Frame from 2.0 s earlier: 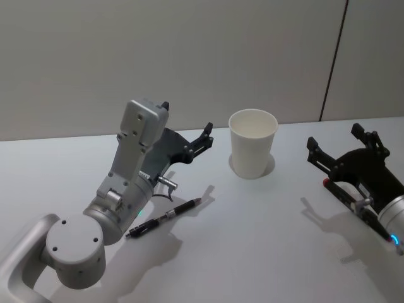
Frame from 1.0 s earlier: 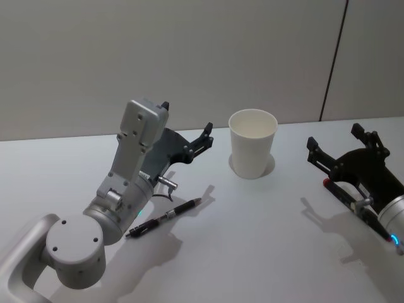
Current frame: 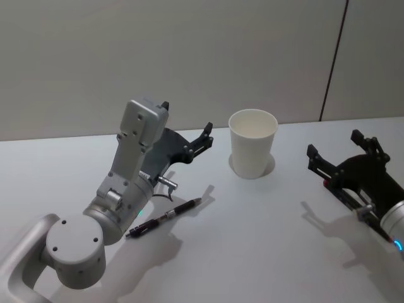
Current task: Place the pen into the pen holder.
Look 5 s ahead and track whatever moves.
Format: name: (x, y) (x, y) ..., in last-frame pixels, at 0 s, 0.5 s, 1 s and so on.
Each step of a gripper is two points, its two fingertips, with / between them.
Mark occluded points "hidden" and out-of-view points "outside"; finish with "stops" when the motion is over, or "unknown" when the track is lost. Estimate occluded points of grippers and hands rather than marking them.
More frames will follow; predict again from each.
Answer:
robot's right gripper: (311, 148)/(353, 133) (333, 156)/(377, 141) (357, 170)/(403, 156) (370, 179)/outside (368, 187)/outside (356, 197)/(397, 185) (344, 204)/(384, 190) (338, 208)/(377, 194) (330, 209)/(369, 196) (319, 204)/(356, 191) (318, 203)/(356, 191)

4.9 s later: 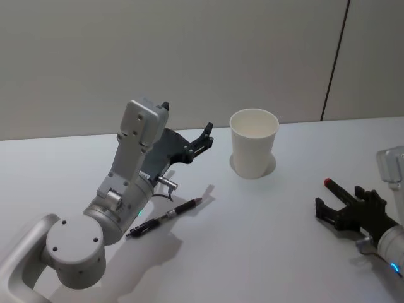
robot's right gripper: (318, 203)/(355, 190) (324, 206)/(362, 194) (331, 207)/(370, 196) (333, 203)/(373, 192) (333, 202)/(372, 192) (333, 202)/(372, 191) (333, 202)/(370, 192) (335, 201)/(368, 192) (336, 200)/(366, 192) (338, 199)/(363, 192) (346, 197)/(356, 194)

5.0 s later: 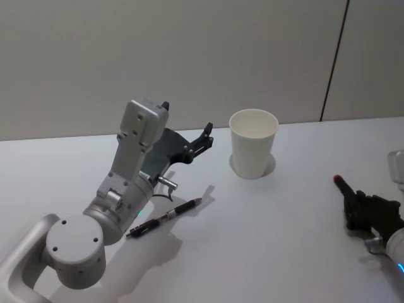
black marker with red ends: (361, 211) (360, 211) (362, 189) (344, 156) (325, 124) (302, 103) (281, 91) (268, 83) (257, 75) (247, 72) (238, 73)
robot's right gripper: (346, 197)/(356, 194) (347, 196)/(355, 194) (350, 175)/(358, 173) (344, 133)/(352, 131) (321, 105)/(329, 104) (292, 92)/(299, 90) (272, 83)/(279, 80) (260, 78)/(268, 74) (251, 72)/(258, 68) (241, 69)/(249, 65) (232, 70)/(239, 66)

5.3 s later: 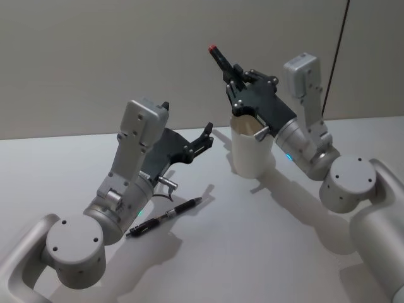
black marker with red ends: (232, 74) (231, 77) (230, 78) (236, 96) (241, 113) (245, 128) (245, 128) stops
robot's right gripper: (226, 72)/(233, 68) (225, 78)/(232, 73) (225, 76)/(232, 72) (224, 72)/(231, 68) (216, 75)/(236, 61) (209, 79)/(244, 57) (235, 78)/(273, 57) (264, 86)/(305, 69) (275, 94)/(317, 77) (296, 114)/(338, 100) (309, 136)/(352, 123)

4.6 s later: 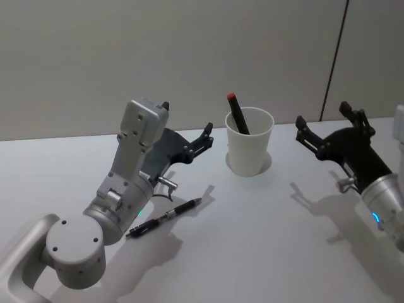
robot's left gripper: (167, 106)/(208, 127) (167, 106)/(208, 127) (167, 106)/(208, 127) (165, 112)/(204, 134) (144, 131)/(182, 154) (137, 157)/(171, 183) (139, 185)/(170, 211) (144, 197)/(173, 223) (150, 202)/(177, 228) (151, 205)/(178, 231) (151, 205)/(178, 231)
robot's right gripper: (300, 119)/(342, 105) (310, 139)/(353, 125) stops

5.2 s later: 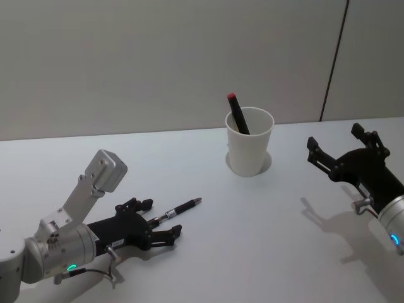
black and silver ballpoint pen: (163, 218) (163, 218) (163, 218) (163, 218) (163, 218) (163, 218) (166, 219) (166, 219) (164, 203) (160, 159) (174, 122)
robot's left gripper: (151, 205)/(178, 231) (152, 206)/(179, 232) (152, 207)/(179, 232) (153, 207)/(179, 232) (154, 207)/(180, 233) (158, 210)/(178, 230) (163, 216)/(171, 224) (164, 218)/(168, 222) (162, 205)/(166, 208) (153, 158)/(157, 161) (165, 117)/(170, 120)

